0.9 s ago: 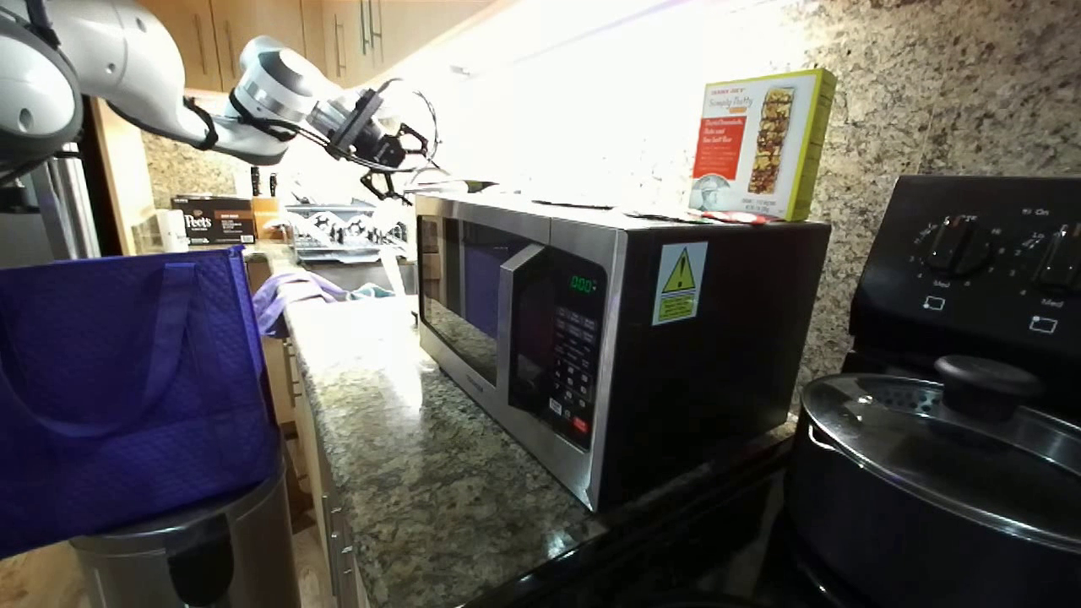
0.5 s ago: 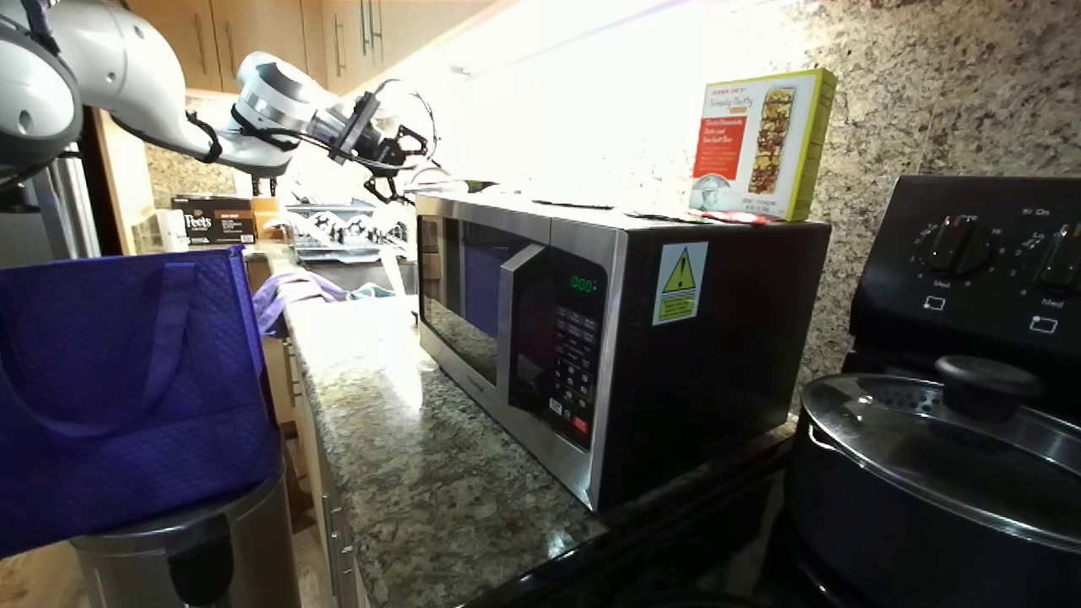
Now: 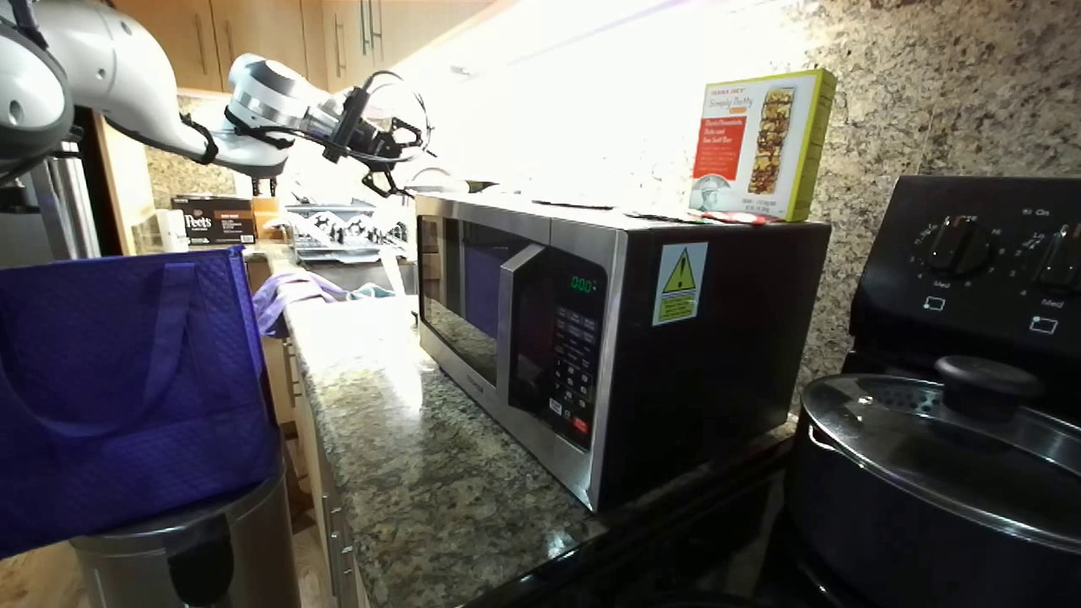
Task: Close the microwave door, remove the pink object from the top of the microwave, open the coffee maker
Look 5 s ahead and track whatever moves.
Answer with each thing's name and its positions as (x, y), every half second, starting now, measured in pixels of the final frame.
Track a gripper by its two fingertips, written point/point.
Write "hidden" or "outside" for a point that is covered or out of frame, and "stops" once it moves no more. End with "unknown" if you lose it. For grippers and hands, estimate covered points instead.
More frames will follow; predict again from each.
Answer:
gripper: (436, 158)/(417, 196) (423, 90)/(411, 136) (427, 94)/(411, 138) (410, 133)/(385, 168) (421, 125)/(402, 164) (434, 136)/(415, 174) (439, 128)/(423, 169) (447, 95)/(437, 141) (462, 90)/(451, 136) (435, 84)/(420, 130) (353, 92)/(339, 130)

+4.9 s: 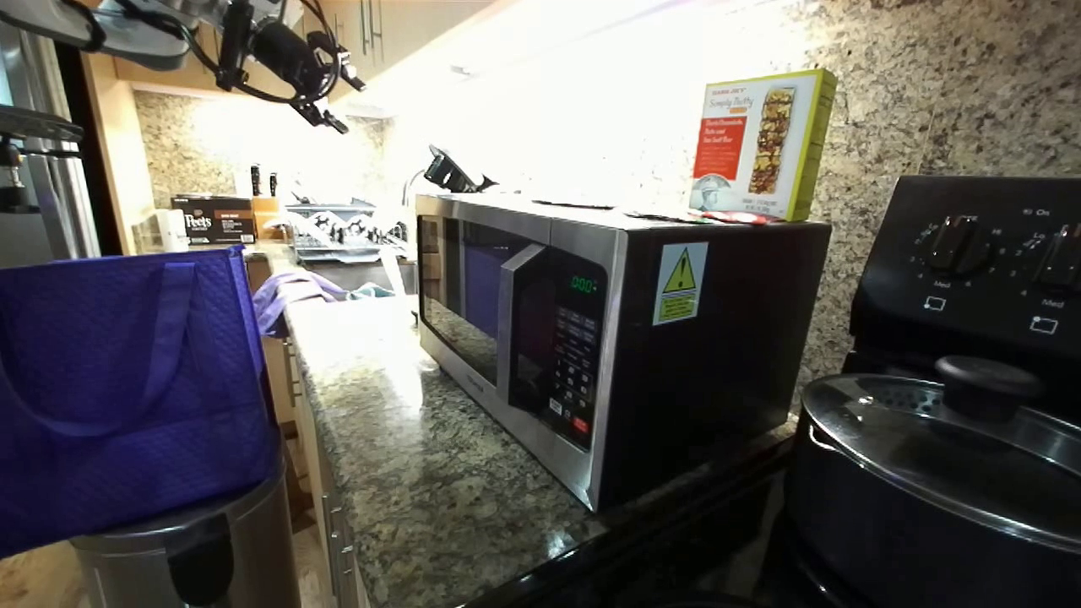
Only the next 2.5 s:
gripper: (364, 90)/(349, 129) (300, 99)/(295, 131) (284, 57)/(280, 90) (267, 5)/(258, 43) outside/(193, 35) (177, 84)/(118, 111)

